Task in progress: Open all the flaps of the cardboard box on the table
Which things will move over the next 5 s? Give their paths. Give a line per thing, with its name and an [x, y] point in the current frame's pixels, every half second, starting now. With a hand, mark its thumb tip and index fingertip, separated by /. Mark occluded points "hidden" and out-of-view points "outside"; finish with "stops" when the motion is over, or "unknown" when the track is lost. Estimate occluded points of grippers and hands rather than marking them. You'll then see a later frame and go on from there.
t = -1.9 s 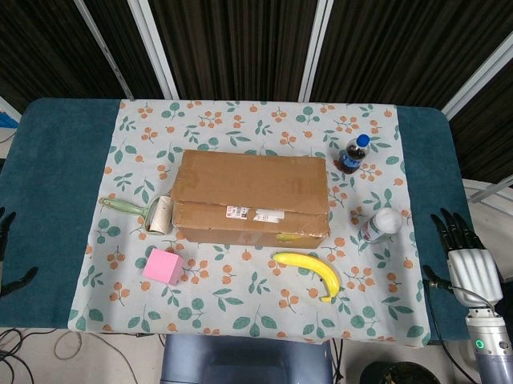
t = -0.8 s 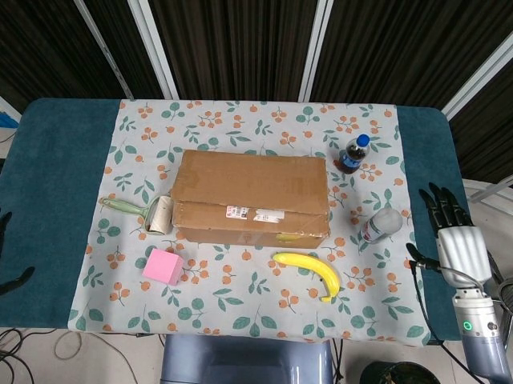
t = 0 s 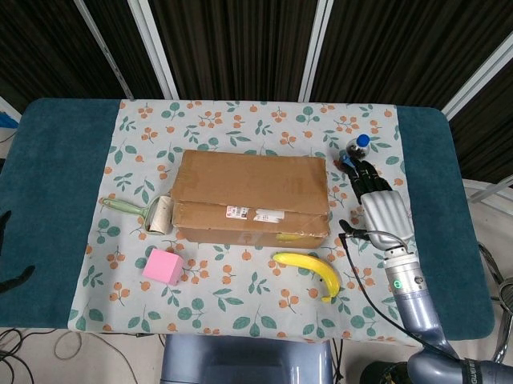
brown cardboard box: [251, 199] [251, 199] [251, 196] [252, 181] [251, 194] [251, 198] stops
left robot hand: [34, 267]/[10, 212] [33, 266]/[8, 211] [35, 266]/[9, 211] [35, 266]/[9, 211] [36, 266]/[10, 210] [35, 266]/[12, 210] [41, 262]/[24, 207] [60, 222]/[65, 180] [124, 173]/[140, 138] [185, 147]/[203, 126] [204, 161]/[217, 146]
right robot hand: [341, 222]/[343, 164] [321, 215]/[320, 158] [314, 189]/[315, 127] [330, 131]/[340, 67] [342, 113]/[364, 52] [364, 144]/[383, 83] [410, 210]/[425, 149] [430, 247]/[442, 191] [425, 251]/[439, 195] stops

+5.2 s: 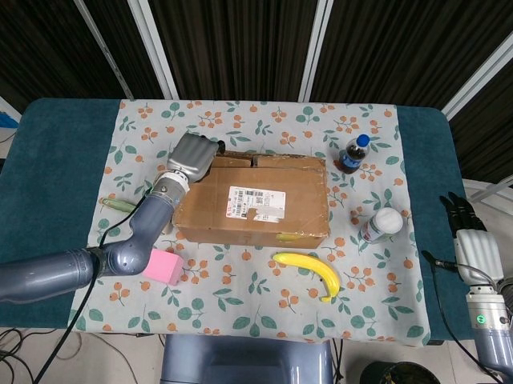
brown cardboard box: [251, 198] [251, 198] [251, 198] [252, 199] [252, 202] [250, 210] [250, 216] stops
left robot hand: [211, 166]/[222, 153] [216, 166]/[224, 161] [223, 163]/[231, 160] [238, 170]/[250, 167] [254, 193]/[268, 195] [260, 227]/[273, 234] [234, 231]/[251, 226] [161, 225]/[178, 173] [53, 240]/[41, 190] [40, 249]/[19, 201] [42, 249]/[20, 201]
right robot hand: [423, 251]/[440, 197] [421, 252]/[439, 198] [419, 253]/[438, 199] [418, 254]/[436, 200] [418, 255]/[434, 201] [418, 255]/[434, 201] [418, 255]/[435, 200] [418, 250]/[434, 196] [399, 227]/[406, 173] [328, 185]/[308, 148] [262, 189]/[247, 164]

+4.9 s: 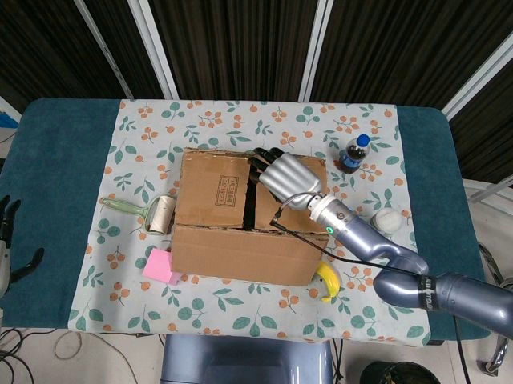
brown cardboard box: [250, 216] [250, 216] [251, 216] [254, 215] [256, 213] [256, 212] [256, 211] [256, 210] [257, 210] [258, 210] [262, 210]
right robot hand: [265, 189]/[250, 162] [252, 192]/[237, 178] [254, 197]/[242, 185] [260, 200]/[251, 185] [263, 200]/[252, 182] [265, 197]/[249, 176] [274, 192]/[262, 167] [292, 183]/[278, 155] [298, 184]/[283, 157] [305, 183]/[287, 154] [341, 174]/[326, 154]

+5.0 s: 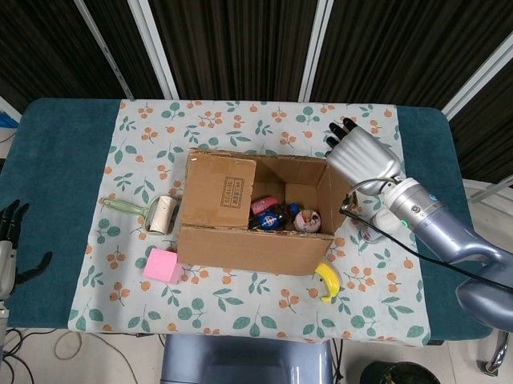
brown cardboard box: [262, 210] [275, 209] [275, 209] [275, 209] [275, 209] [275, 209] [275, 209] [272, 211] [268, 213] stops
left robot hand: [50, 253]/[28, 204] [51, 253]/[29, 205] [54, 246]/[38, 197] [97, 213]/[105, 170] [171, 189]/[198, 165] [224, 189]/[252, 179] [243, 196]/[269, 188] [248, 199]/[269, 193] [246, 197]/[266, 194] [242, 192]/[262, 187] [226, 188]/[248, 183]
right robot hand: [341, 174]/[326, 154] [395, 173]/[385, 144] [408, 174]/[394, 147] [436, 212]/[453, 169] [442, 227]/[468, 181] [442, 227]/[467, 183] [441, 228]/[467, 184] stops

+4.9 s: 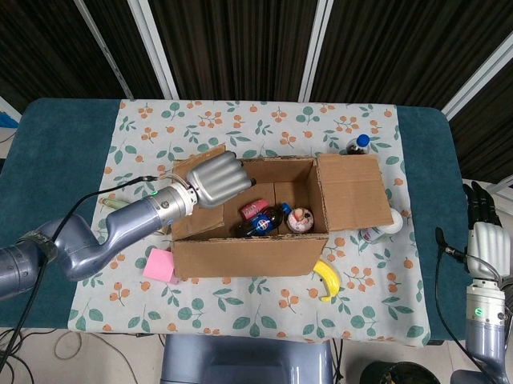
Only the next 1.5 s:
left robot hand: [230, 188]/[252, 184] [212, 187]/[235, 181] [188, 196]/[212, 188] [152, 202]/[177, 192]

